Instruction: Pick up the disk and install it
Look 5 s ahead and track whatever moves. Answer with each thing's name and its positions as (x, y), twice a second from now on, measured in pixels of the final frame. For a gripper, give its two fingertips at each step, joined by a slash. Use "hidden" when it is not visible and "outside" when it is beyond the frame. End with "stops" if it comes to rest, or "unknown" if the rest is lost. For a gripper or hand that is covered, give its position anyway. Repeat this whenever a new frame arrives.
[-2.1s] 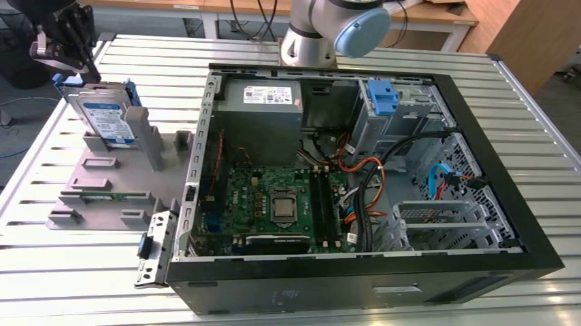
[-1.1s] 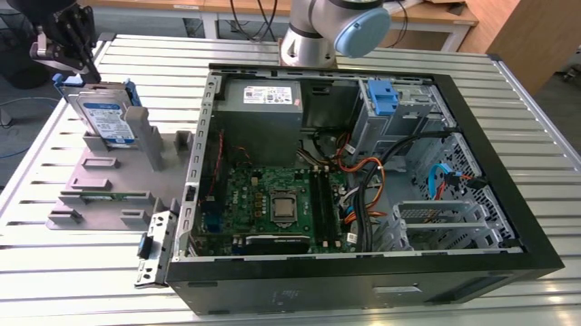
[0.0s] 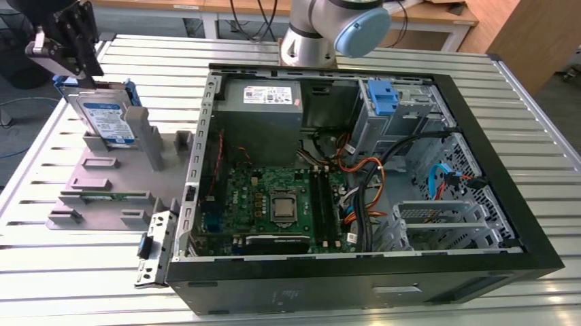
gripper: (98, 78)/(93, 86) (99, 74)/(91, 89) (101, 69)/(88, 91) (103, 72)/(90, 95) (104, 77)/(92, 100) (106, 81)/(94, 104) (108, 86)/(96, 108) stops

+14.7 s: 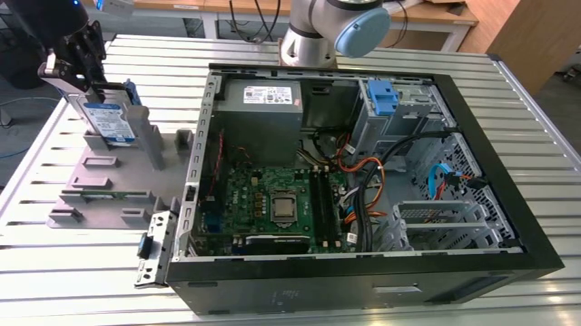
hard disk in blue caddy: (106, 113) (106, 111) (105, 110) (105, 110) (105, 110) (105, 108) (103, 105) (101, 100) (99, 98) (97, 93) (93, 86)
gripper: (105, 91)/(99, 101) (105, 89)/(99, 100) (104, 88)/(98, 98) (104, 88)/(98, 98) (104, 88)/(98, 98) (103, 87)/(97, 97) (101, 81)/(94, 92) (97, 75)/(91, 86) (97, 75)/(91, 85) (95, 70)/(88, 81) (90, 61)/(83, 72)

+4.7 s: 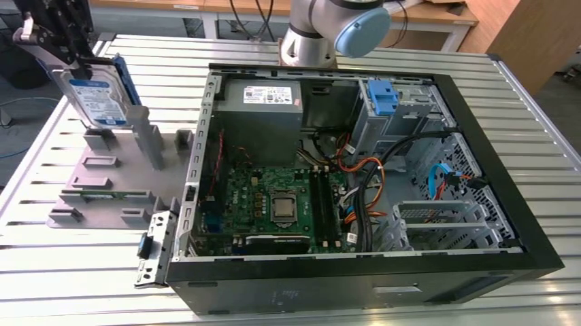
hard disk in blue caddy: (96, 91) (92, 82) (87, 73) (83, 64) (80, 59) (79, 57) (79, 56) (77, 53) (74, 48) (71, 43) (68, 37)
gripper: (93, 67)/(86, 77) (88, 57)/(81, 68) (82, 46)/(75, 57) (76, 35)/(68, 45) (72, 26)/(63, 36) (71, 24)/(62, 35) (71, 24)/(62, 35) (69, 20)/(60, 31) (65, 14)/(56, 24) (61, 6)/(52, 16) outside/(48, 10)

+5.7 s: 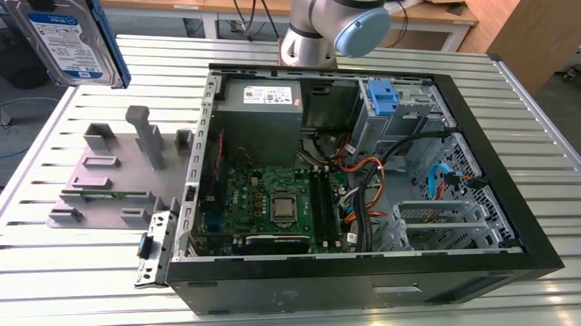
hard disk in blue caddy: (67, 36) (67, 36) (65, 33) (63, 27) (60, 23) (57, 18) (55, 15) (55, 15) (61, 15) (68, 15) (76, 15)
gripper: outside/(48, 10) outside/(48, 10) outside/(48, 9) outside/(43, 1) outside outside outside outside outside outside outside

